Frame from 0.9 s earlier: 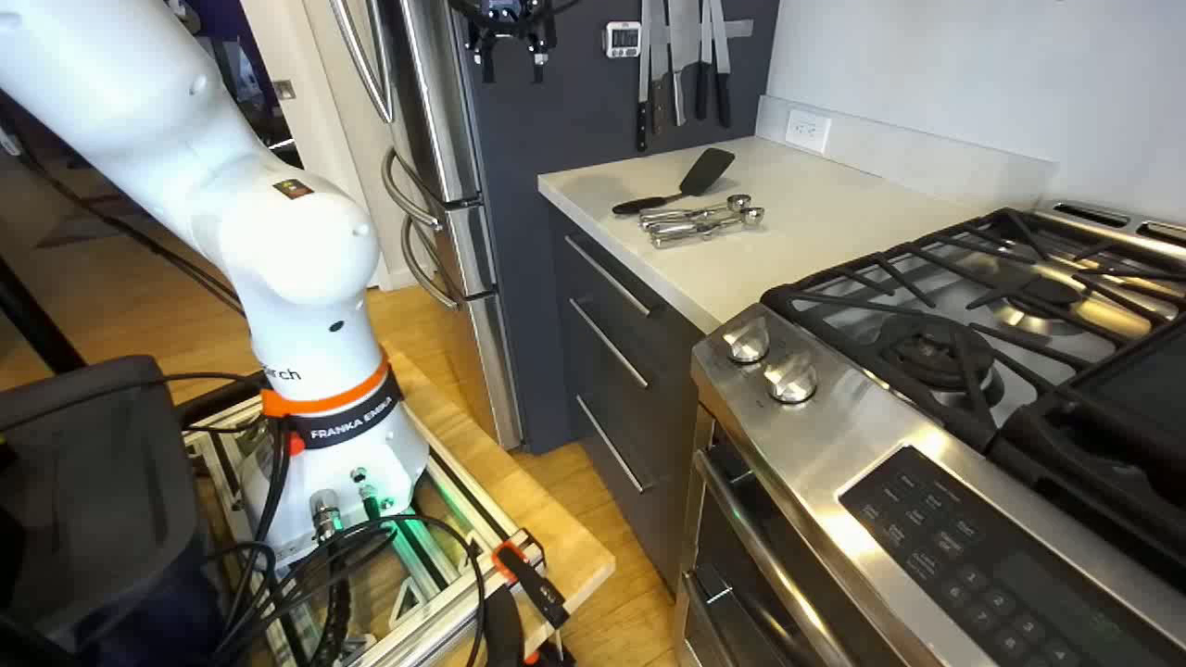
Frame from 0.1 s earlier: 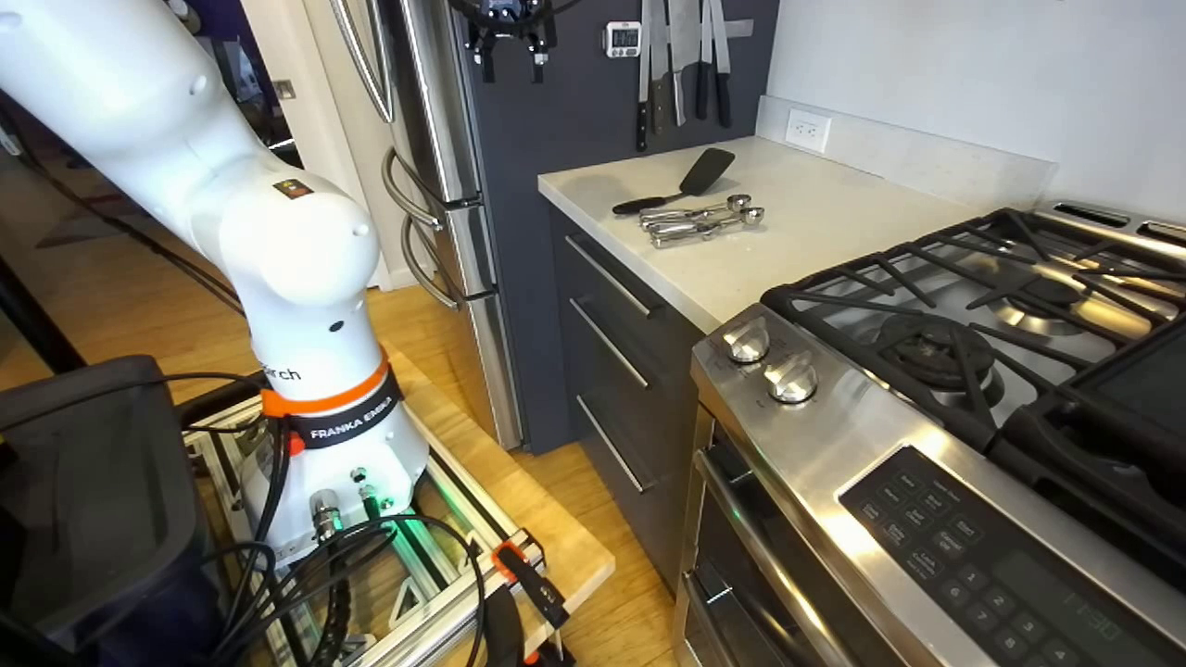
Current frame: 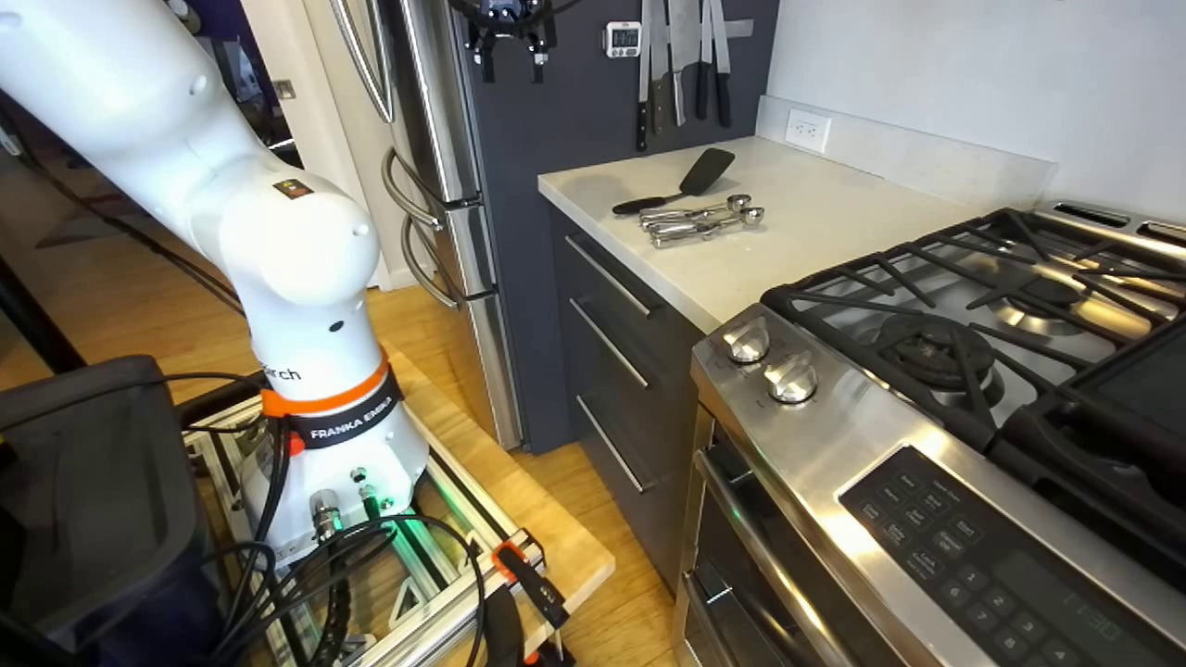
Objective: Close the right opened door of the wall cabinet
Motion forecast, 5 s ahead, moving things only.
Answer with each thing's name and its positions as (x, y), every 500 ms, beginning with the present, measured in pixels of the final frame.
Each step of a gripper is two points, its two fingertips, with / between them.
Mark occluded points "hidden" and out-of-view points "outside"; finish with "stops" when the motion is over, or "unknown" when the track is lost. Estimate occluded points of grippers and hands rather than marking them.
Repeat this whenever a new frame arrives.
black robot gripper: (489, 82)/(539, 82) (495, 66)/(545, 70) (512, 24)/(561, 33) outside outside outside outside outside outside outside outside

